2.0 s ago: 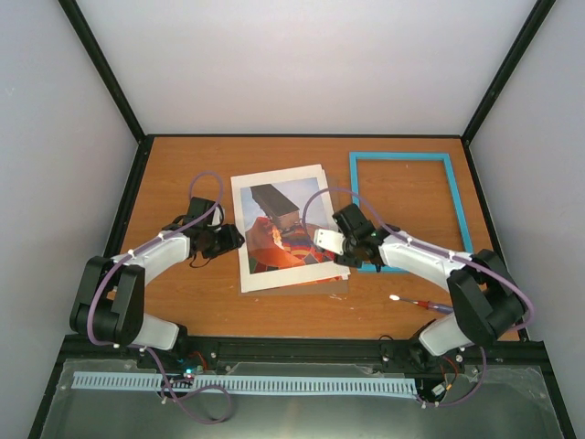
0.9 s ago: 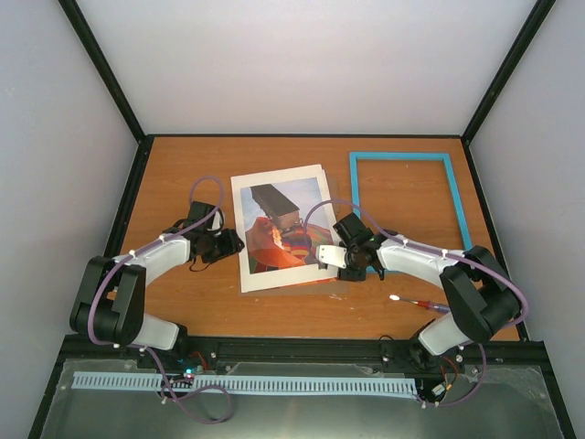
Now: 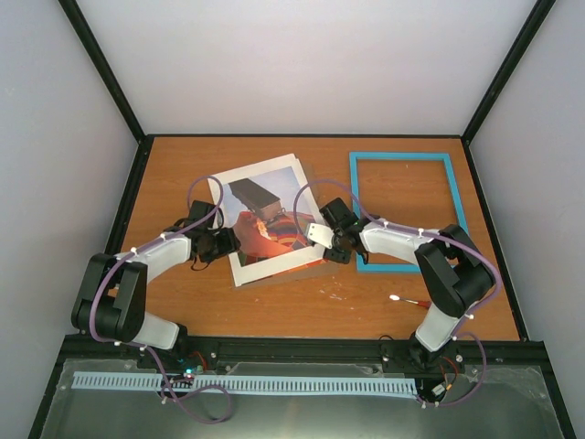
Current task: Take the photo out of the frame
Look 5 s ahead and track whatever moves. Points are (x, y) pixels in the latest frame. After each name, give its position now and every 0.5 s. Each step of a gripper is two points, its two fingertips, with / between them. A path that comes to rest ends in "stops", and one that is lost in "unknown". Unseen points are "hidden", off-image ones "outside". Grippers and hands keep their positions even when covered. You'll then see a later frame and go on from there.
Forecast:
hot air balloon photo: (269, 219) (269, 219) (271, 219) (271, 219) (273, 218) (276, 216) (282, 215) (284, 214) (283, 214) (281, 213) (276, 219)
white mat border: (267, 217) (267, 217) (273, 214) (274, 214) (275, 213) (279, 212) (284, 210) stops
robot's left gripper: (223, 251)/(240, 244) (217, 235)/(231, 227) (228, 217)/(236, 213) (219, 215)/(232, 207) (223, 221)/(233, 214) (226, 212)/(234, 206) (233, 214)/(237, 211) (239, 218)/(241, 217) (240, 220)/(240, 220) (237, 213)/(237, 213) (228, 217)/(228, 217)
robot's right gripper: (330, 255)/(334, 238) (329, 256)/(334, 239) (328, 257)/(333, 241) (328, 257)/(333, 241) (327, 259)/(333, 242) (331, 264)/(335, 247) (318, 258)/(322, 243) (315, 258)/(320, 243) (315, 258)/(320, 243) (316, 260)/(322, 244) (321, 260)/(328, 243)

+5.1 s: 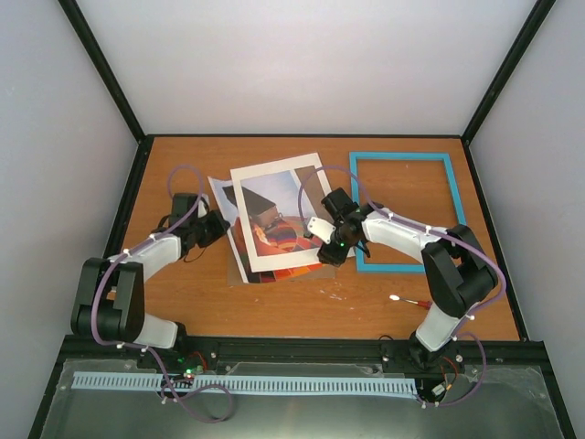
hot air balloon photo: (274, 221) (279, 229) (276, 227) (235, 207) (177, 154) (239, 136) (303, 159) (311, 198) (302, 233) (299, 244) (298, 247)
robot's left gripper: (229, 225)/(229, 225) (236, 235)/(236, 235) (240, 236)/(240, 236) (206, 204)/(206, 204) (165, 154)/(165, 154) (240, 124)/(240, 124) (287, 96)/(287, 96) (269, 209)/(269, 209) (264, 229)/(264, 229) (257, 242)/(257, 242) (248, 250)/(253, 248)
robot's right gripper: (322, 261)/(329, 244) (319, 264)/(326, 248) (318, 263)/(325, 247) (330, 253)/(340, 238) (356, 230)/(371, 220) (394, 213)/(413, 212) (403, 206)/(422, 205) (396, 216)/(413, 216) (392, 221)/(408, 221) stops

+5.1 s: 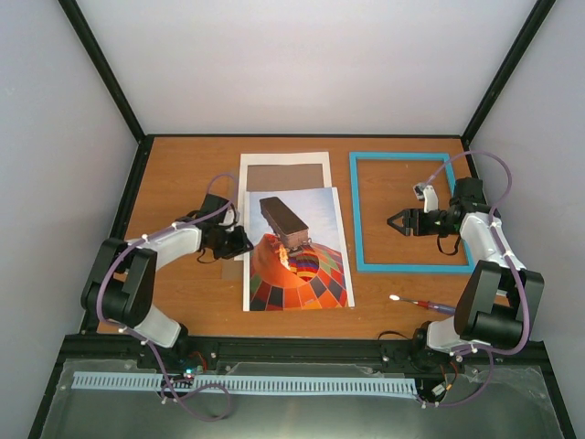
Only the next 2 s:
robot's left gripper: (245, 250)/(252, 247) (228, 220)/(242, 216) (186, 161)/(214, 157) (177, 164)/(206, 156) (177, 168)/(205, 159)
robot's right gripper: (389, 221)/(403, 221) (397, 203)/(413, 200) (419, 167)/(450, 159) (419, 162)/(453, 161) (422, 161)/(456, 161)

